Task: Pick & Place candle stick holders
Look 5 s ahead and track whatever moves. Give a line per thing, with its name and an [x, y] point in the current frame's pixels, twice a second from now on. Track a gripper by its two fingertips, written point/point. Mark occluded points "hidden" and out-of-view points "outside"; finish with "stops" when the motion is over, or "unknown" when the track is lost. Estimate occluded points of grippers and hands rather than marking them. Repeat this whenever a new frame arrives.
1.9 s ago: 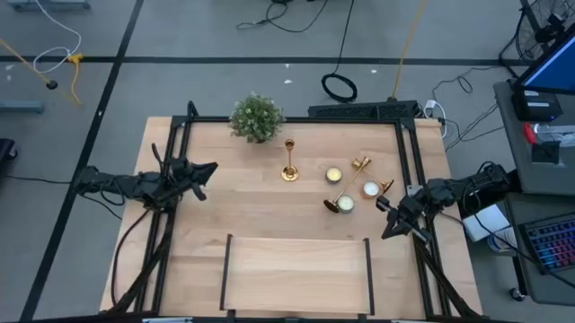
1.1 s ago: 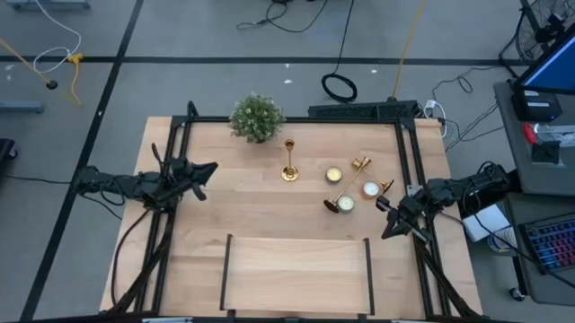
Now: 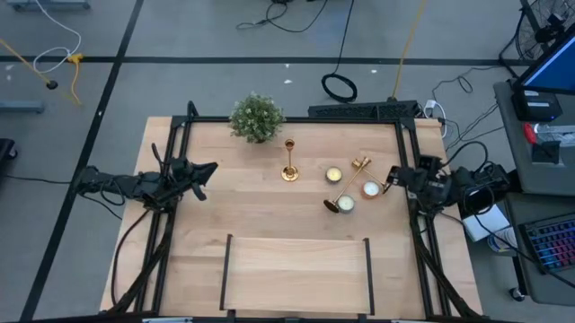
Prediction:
robot's left gripper: [218, 164]/[219, 165] [217, 162]/[218, 164] [200, 146]/[199, 146] [187, 137]/[185, 137] [176, 132]/[175, 133] [223, 153]/[223, 155] [219, 153]/[222, 161] [232, 162]/[240, 176] [229, 181]/[238, 192] [233, 190]/[242, 201] [233, 193]/[242, 205]
robot's right gripper: [389, 174]/[388, 174] [387, 155]/[387, 155] [390, 149]/[389, 149] [385, 139]/[383, 138] [376, 138]/[375, 136] [368, 145]/[368, 143] [352, 166]/[352, 161] [332, 170]/[337, 160] [316, 184]/[324, 171] [297, 170]/[305, 158] [285, 167]/[294, 154]

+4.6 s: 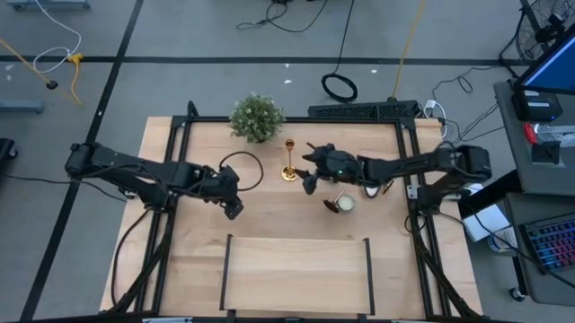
gold candlestick holder: [289, 162] [289, 162] [289, 162] [289, 162] [291, 161] [302, 156] [319, 172] [333, 206] [344, 236] [355, 267] [349, 277]
robot's left gripper: [233, 191]/[242, 202] [233, 193]/[242, 205] [233, 193]/[241, 205] [233, 193]/[241, 205] [233, 192]/[242, 204] [233, 191]/[242, 203] [236, 190]/[245, 202] [254, 192]/[263, 201] [263, 190]/[271, 195] [261, 198]/[270, 204] [261, 210]/[267, 218]
robot's right gripper: [293, 169]/[302, 157] [284, 166]/[293, 154] [285, 161]/[292, 153] [286, 156]/[290, 152] [286, 156]/[287, 156] [299, 142]/[299, 141] [318, 167]/[318, 166] [336, 201]/[336, 200] [360, 237]/[359, 236] [353, 268]/[352, 267] [339, 265]/[339, 264]

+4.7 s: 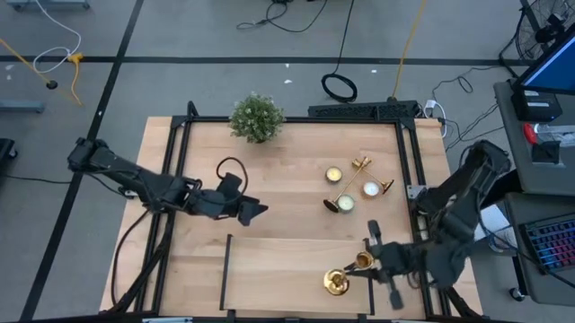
gold candlestick holder: [348, 273] [349, 279] [351, 286] [360, 298] [363, 296] [361, 298] [360, 301] [351, 299] [325, 281] [310, 268] [302, 258]
robot's left gripper: [261, 202]/[269, 209] [260, 214]/[266, 223] [270, 232]/[269, 243] [309, 272]/[306, 289] [308, 259]/[310, 274] [306, 256]/[309, 271] [306, 256]/[309, 271] [301, 247]/[305, 262] [246, 232]/[252, 246] [245, 248]/[251, 265] [272, 231]/[278, 252]
robot's right gripper: [344, 272]/[344, 270] [343, 275]/[343, 273] [348, 285]/[347, 284] [356, 299]/[356, 297] [359, 297]/[359, 296] [358, 308]/[357, 306] [356, 306]/[356, 304] [351, 306]/[351, 304] [322, 286]/[322, 284] [295, 252]/[295, 250] [290, 247]/[290, 245]

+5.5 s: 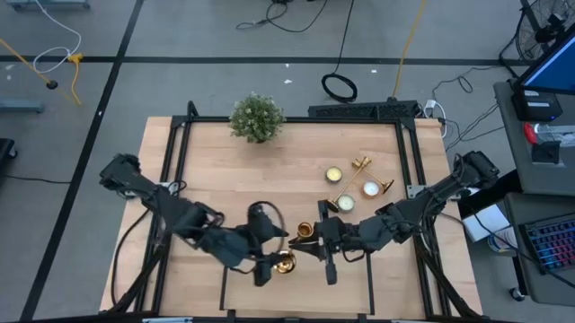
gold candlestick holder: [294, 248] [294, 247] [294, 247] [283, 250] [266, 256] [248, 262] [245, 274] [241, 286] [242, 292] [248, 287] [254, 281]
robot's left gripper: [290, 236]/[294, 257] [294, 236]/[298, 257] [296, 242]/[298, 251] [299, 249]/[299, 250] [280, 245]/[280, 246] [260, 262]/[261, 263] [274, 281]/[275, 282] [265, 300]/[265, 301] [246, 292]/[247, 293] [256, 279]/[257, 280] [257, 279]/[258, 280]
robot's right gripper: [289, 245]/[289, 243] [289, 244]/[289, 242] [289, 244]/[289, 241] [289, 244]/[289, 241] [294, 250]/[292, 236] [322, 255]/[318, 239] [341, 259]/[336, 243] [341, 260]/[336, 245] [341, 260]/[336, 244] [338, 256]/[335, 241] [337, 253]/[334, 239]

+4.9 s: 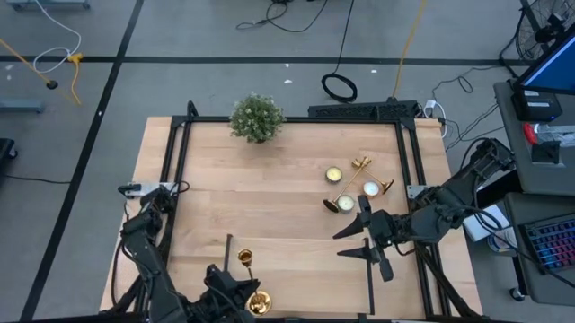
gold candlestick holder: [253, 284] [242, 271] [203, 266] [174, 277] [181, 289] [187, 301] [200, 289] [221, 241] [224, 194] stops
robot's left gripper: [256, 279]/[257, 280] [254, 268]/[255, 269] [208, 259]/[208, 260] [176, 305]/[175, 306] [191, 308]/[190, 310] [216, 313]/[215, 315] outside [237, 266]/[237, 267] [232, 193]/[232, 194] [241, 205]/[241, 206] [227, 179]/[227, 180]
robot's right gripper: [337, 253]/[334, 239] [337, 253]/[334, 239] [332, 235]/[332, 221] [332, 230]/[332, 216] [331, 228]/[331, 215] [331, 228]/[331, 215] [330, 226]/[331, 212] stops

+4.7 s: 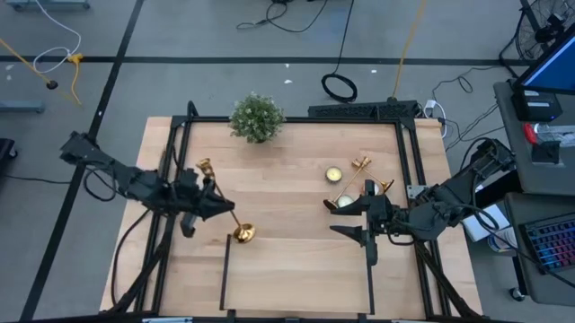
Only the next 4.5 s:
gold candlestick holder: [226, 203] [225, 195] [225, 188] [229, 200] [231, 238] [245, 275] [245, 286] [242, 291] stops
robot's left gripper: [234, 206]/[234, 207] [226, 171]/[226, 172] [227, 171]/[228, 171] [236, 199]/[237, 199] [243, 240]/[243, 241] [251, 278]/[251, 279] [248, 290]/[248, 292] stops

